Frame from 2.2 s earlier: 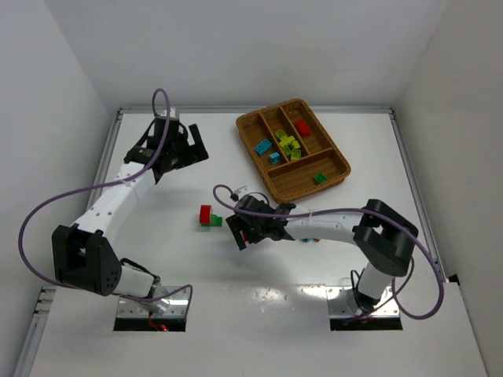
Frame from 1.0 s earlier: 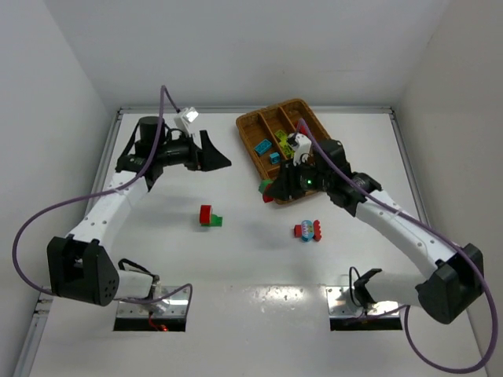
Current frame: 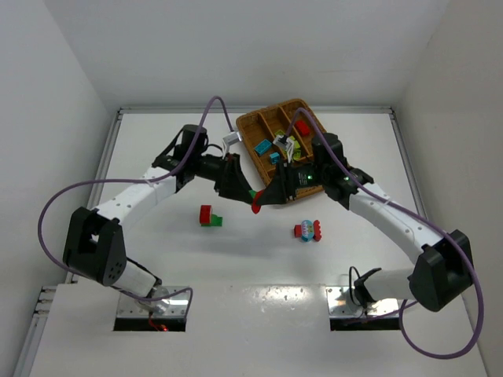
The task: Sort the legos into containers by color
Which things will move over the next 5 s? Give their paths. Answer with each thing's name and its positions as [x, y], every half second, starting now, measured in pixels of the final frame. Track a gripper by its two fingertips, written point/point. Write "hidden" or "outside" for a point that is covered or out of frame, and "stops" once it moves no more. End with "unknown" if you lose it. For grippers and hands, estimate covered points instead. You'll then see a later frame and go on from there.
red rounded brick: [257, 202] [274, 179] [295, 153] [312, 130] [309, 134] [307, 138] stops
small green square brick: [251, 196] hidden hidden hidden hidden hidden hidden hidden hidden [310, 179] [310, 179]
robot's left gripper: [256, 196]/[254, 200] [249, 189]/[249, 191] [231, 169]/[237, 169] [225, 168]/[232, 167] [235, 157]/[242, 156] [252, 146]/[261, 146] [260, 149]/[269, 148] [273, 149]/[281, 149] [292, 173]/[311, 177] [223, 162]/[247, 162] [195, 203]/[222, 203]
robot's right gripper: [256, 202]/[258, 199] [258, 198]/[262, 196] [298, 160]/[306, 162] [314, 123]/[323, 128] [313, 127]/[328, 135] [321, 159]/[341, 169] [326, 181]/[348, 191] [328, 181]/[351, 192] [333, 182]/[356, 193] [325, 186]/[347, 195] [316, 189]/[338, 197]

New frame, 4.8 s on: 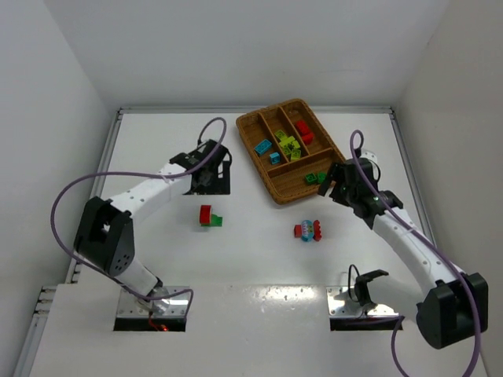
red flower-print brick: [205, 214] [211, 208] [219, 202] [242, 191] [245, 189] [244, 190] [233, 189] [223, 185] [231, 184] stops
flat green plate: [209, 223] [216, 217] [224, 209] [251, 194] [253, 192] [252, 192] [241, 191] [231, 188] [239, 186] [242, 188] [245, 190]
chunky green brick: [215, 221] [223, 214] [231, 207] [258, 196] [260, 194] [259, 194] [259, 192] [251, 203] [247, 215] stops
flat green plate: [219, 223] [227, 216] [236, 209] [264, 197] [266, 195] hidden [265, 192] [253, 206] [246, 213] stops
robot's left gripper: [194, 192]/[222, 192] [199, 210]/[214, 209] [208, 204]/[218, 203] [241, 184]/[247, 184] [244, 182]/[250, 182] [244, 182]/[249, 182] [232, 185]/[238, 184] [217, 178]/[224, 177] [229, 177]/[234, 177] [236, 176]/[238, 178] [236, 176]/[238, 178]
robot's right gripper: [320, 187]/[342, 196] [315, 190]/[337, 197] [310, 190]/[332, 197] [276, 195]/[291, 196] [263, 199]/[272, 198] [259, 198]/[263, 199] [262, 196]/[264, 197] [250, 207]/[253, 207] [247, 199]/[258, 197] [238, 193]/[244, 191] [237, 190]/[238, 189]

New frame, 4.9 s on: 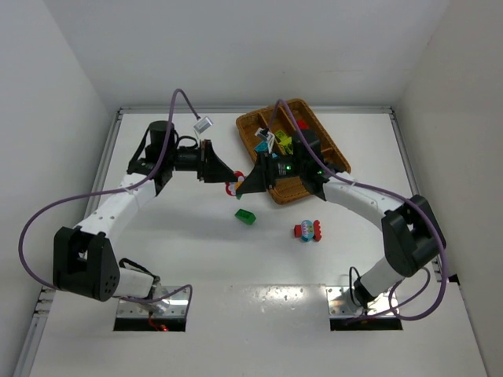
red flower-print brick: [234, 183] [228, 175] [231, 167] [246, 159] [262, 157] [270, 158] hidden hidden [306, 126] stops
flat green plate: [241, 189] [256, 192] [291, 179] stops
robot's left gripper: [237, 176]/[238, 178] [230, 169]/[233, 170] [228, 161]/[233, 161] [243, 155]/[249, 155] [262, 151]/[266, 151] [273, 155]/[275, 155] [265, 152]/[272, 151] [228, 178]/[251, 176] [221, 202]/[246, 204] [232, 208]/[256, 213] [202, 193]/[228, 186]
robot's right gripper: [237, 190]/[239, 189] [249, 193]/[252, 192] [285, 178]/[292, 180] [296, 170]/[314, 176] [287, 154]/[303, 157] [265, 169]/[270, 168] [267, 163]/[271, 164] [293, 134]/[300, 137] [304, 131]/[318, 137] [310, 136]/[327, 143] [255, 199]/[274, 192]

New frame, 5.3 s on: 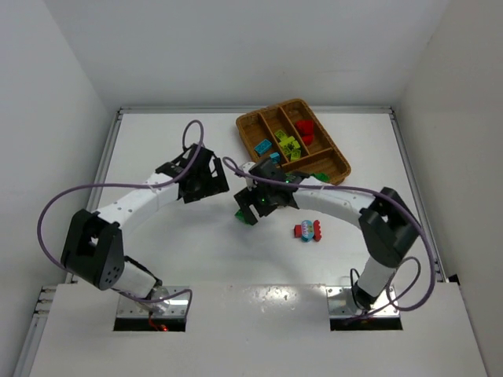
chunky green brick: [246, 218] [245, 217] [244, 215] [245, 205] [249, 198] [254, 193] [256, 188] [254, 182] [252, 183] [254, 185] [258, 189]
flat green plate: [245, 214] [245, 214] [243, 212] [244, 202] [249, 194] [253, 189] [255, 183] [253, 178] [251, 179] [253, 181] [257, 184]
robot's left gripper: [199, 197]/[225, 189] [196, 196]/[221, 187] [193, 195]/[218, 186] [196, 196]/[221, 189] [237, 189]/[247, 192] [248, 198]/[251, 205] [253, 193]/[254, 200] [257, 188]/[258, 192] [257, 189]/[258, 192] [257, 190]/[258, 193] [247, 181]/[248, 185]
robot's right gripper: [246, 221]/[263, 208] [243, 220]/[253, 212] [244, 219]/[252, 213] [247, 214]/[254, 210] [263, 204]/[265, 203] [260, 199]/[262, 197] [259, 196]/[260, 194] [255, 192]/[255, 190] [255, 192]/[255, 190] [258, 194]/[259, 191] [267, 198]/[267, 195]

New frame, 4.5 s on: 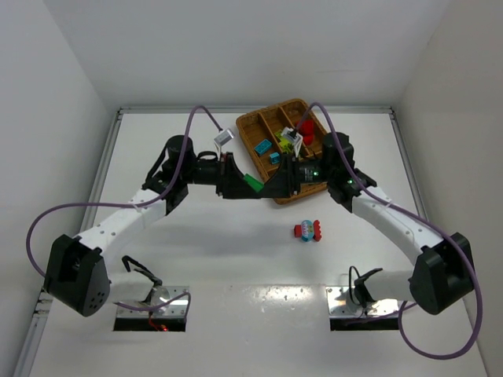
chunky green brick: [254, 185] [259, 189] [262, 194] [259, 198] [260, 196] [260, 192] [260, 206] [275, 258] [298, 272] [304, 263] [304, 263]
flat green plate: [253, 181] [258, 185] [261, 189] [260, 193] [260, 191] [260, 188] [258, 186] [257, 192] [255, 203] [250, 203] [250, 203]
robot's left gripper: [257, 190]/[258, 193] [247, 181]/[248, 185] [251, 182]/[253, 188] [255, 185]/[256, 187] [256, 182]/[256, 184] [256, 181]/[257, 183] [254, 178]/[256, 179] [254, 173]/[257, 173] [231, 175]/[231, 175] [225, 187]/[225, 187] [218, 197]/[236, 192]
robot's right gripper: [259, 194]/[259, 191] [267, 198]/[267, 196] [265, 200]/[266, 198] [263, 202]/[263, 200] [262, 201]/[263, 198] [261, 198]/[262, 196] [259, 195]/[262, 193] [259, 194]/[265, 192] [269, 205]/[289, 201] [288, 239]/[311, 238] [296, 262]/[319, 265]

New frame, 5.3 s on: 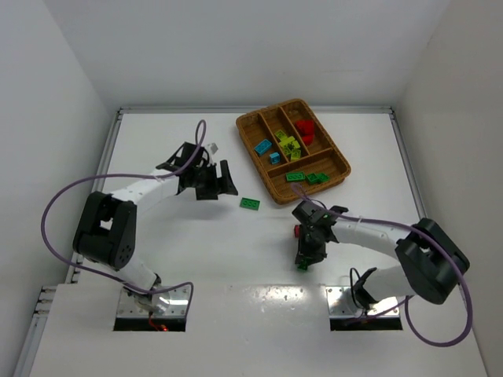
chunky green brick: [303, 263] [296, 191] [299, 187] stops
flat green plate: [250, 203] [250, 203] [250, 203] hidden hidden hidden [247, 202] [250, 194] [262, 191] [274, 189] [281, 187]
red and blue brick stack: [308, 231] [308, 231] [308, 231] [308, 231] [308, 231] [308, 231] [308, 231] [308, 231] [303, 231] [298, 230] [296, 230]
robot's left gripper: [218, 197]/[237, 193] [226, 198]/[248, 197] [229, 195]/[253, 198] [238, 199]/[260, 201] [242, 212]/[265, 217] [239, 202]/[261, 209] [243, 200]/[252, 202] [251, 187]/[260, 190] [282, 179]/[290, 181] [273, 172]/[295, 177] [215, 171]/[239, 168]
robot's right gripper: [299, 263]/[305, 263] [292, 185]/[301, 187] [295, 166]/[316, 171] [306, 177]/[327, 183] [307, 182]/[329, 187] [309, 186]/[331, 191] [309, 188]/[331, 193] [315, 196]/[338, 200] [318, 218]/[339, 224] [303, 225]/[324, 231] [260, 250]/[278, 244]

